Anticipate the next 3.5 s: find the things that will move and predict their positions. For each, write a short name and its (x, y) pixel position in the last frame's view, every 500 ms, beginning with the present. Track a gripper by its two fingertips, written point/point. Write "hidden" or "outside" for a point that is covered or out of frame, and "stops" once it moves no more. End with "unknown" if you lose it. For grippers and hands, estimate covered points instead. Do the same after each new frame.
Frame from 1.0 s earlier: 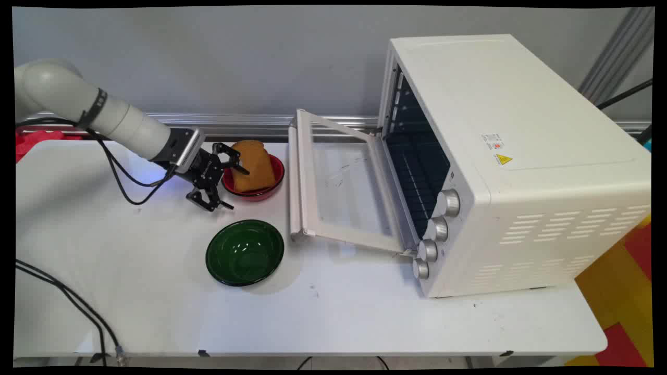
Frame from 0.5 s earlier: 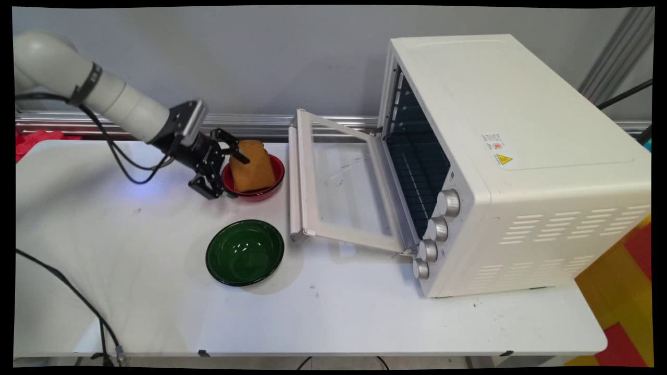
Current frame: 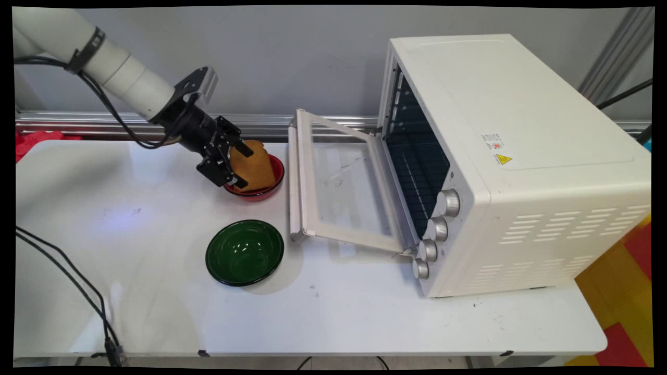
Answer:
white oven door with glass window: (344, 181) (344, 181) (344, 181) (344, 181) (346, 180) (349, 174) (358, 165) (382, 156)
black robot gripper: (251, 153)/(245, 185) (256, 165)/(255, 181) (270, 177)/(271, 182) (287, 187)/(287, 192) (292, 182)/(292, 187) (295, 169)/(295, 175) (308, 151)/(308, 156) (333, 133)/(332, 138)

